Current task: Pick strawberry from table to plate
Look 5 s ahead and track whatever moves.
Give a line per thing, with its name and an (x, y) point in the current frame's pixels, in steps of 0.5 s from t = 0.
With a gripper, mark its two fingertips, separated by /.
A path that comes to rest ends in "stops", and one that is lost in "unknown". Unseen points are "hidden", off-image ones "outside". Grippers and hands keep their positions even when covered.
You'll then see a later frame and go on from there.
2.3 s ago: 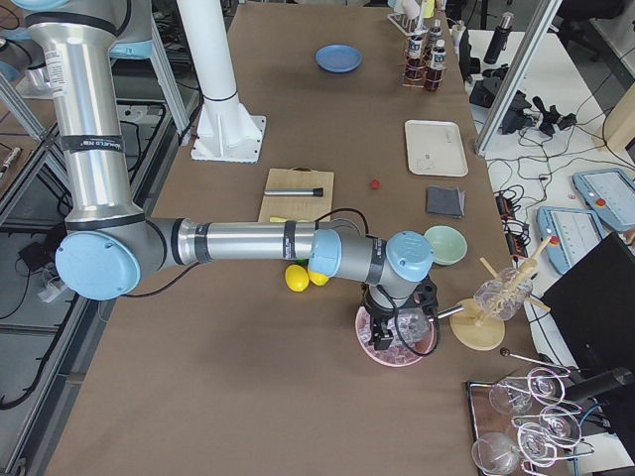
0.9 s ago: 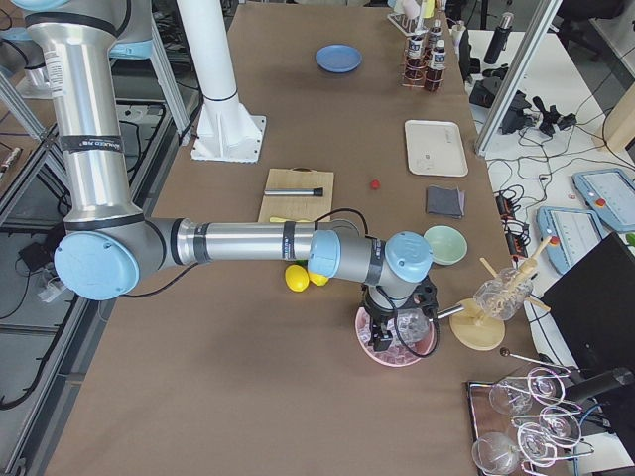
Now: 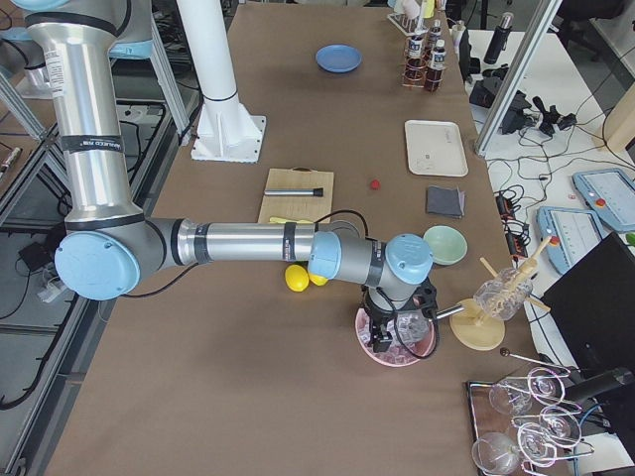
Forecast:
robot's left gripper: outside outside outside/(353, 1) outside/(351, 8) (350, 19)/(348, 27) (347, 35)/(345, 41) (346, 39)/(345, 45) (345, 43)/(343, 50) (344, 45)/(342, 51) stops
robot's right gripper: (364, 308)/(372, 344) (364, 307)/(372, 342) (365, 305)/(373, 341) (366, 300)/(373, 335) (368, 287)/(373, 322) (358, 276)/(363, 309) (354, 273)/(358, 307) (354, 270)/(358, 304) (352, 269)/(355, 302) (350, 266)/(353, 299) (350, 254)/(353, 288)

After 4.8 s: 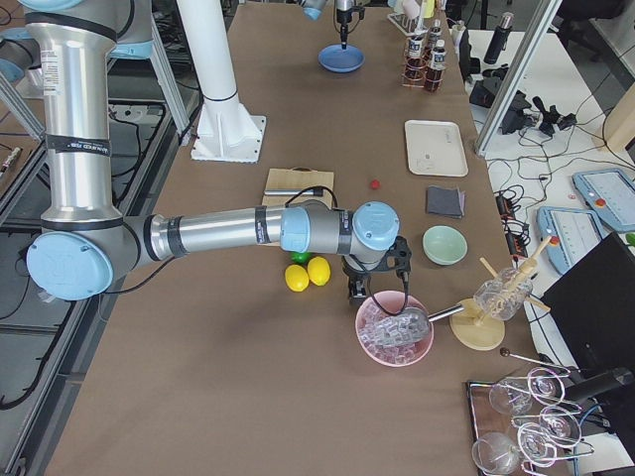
blue plate: (341, 59) (347, 60) (351, 67) (351, 87) (347, 103) (340, 115) (333, 127) (330, 132) stops
robot's left gripper: (343, 50)/(343, 50) (344, 50)/(343, 50) (350, 53)/(350, 54) (348, 75)/(348, 75) (339, 97)/(339, 98) (327, 115)/(328, 115) (325, 117)/(326, 117) (325, 116)/(326, 118) (326, 110)/(329, 115) (349, 88)/(351, 94) (367, 59)/(366, 66)
robot's right gripper: (349, 262)/(352, 296) (350, 240)/(353, 273) (357, 208)/(360, 236) (360, 181)/(360, 204) (368, 174)/(369, 195) (375, 176)/(377, 195) (374, 175)/(376, 193) (375, 179)/(376, 190) (375, 171)/(376, 178) (361, 138)/(361, 144) (337, 130)/(336, 136)

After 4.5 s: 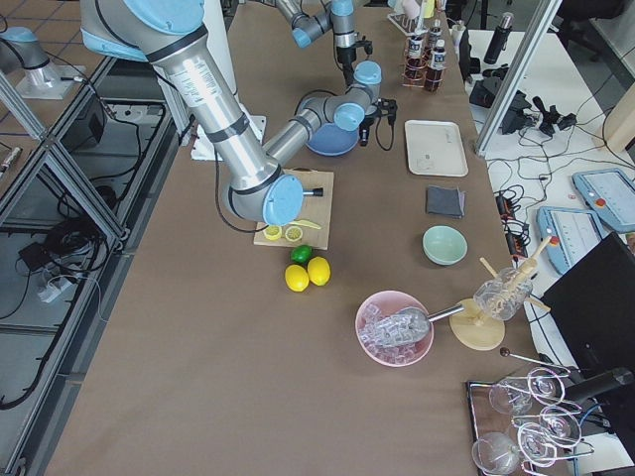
robot's left gripper: (348, 90)/(350, 96) (366, 60)/(366, 67) (368, 55)/(367, 62) (368, 54)/(367, 61) (368, 53)/(367, 60) (376, 31)/(376, 40) outside/(376, 4) outside stops
robot's right gripper: (363, 139)/(363, 146) (338, 130)/(337, 136) (334, 132)/(333, 138) (333, 133)/(332, 139) (335, 122)/(333, 138) (358, 134)/(358, 153) (368, 199)/(373, 224) (352, 286)/(363, 318) (346, 300)/(357, 333) stops

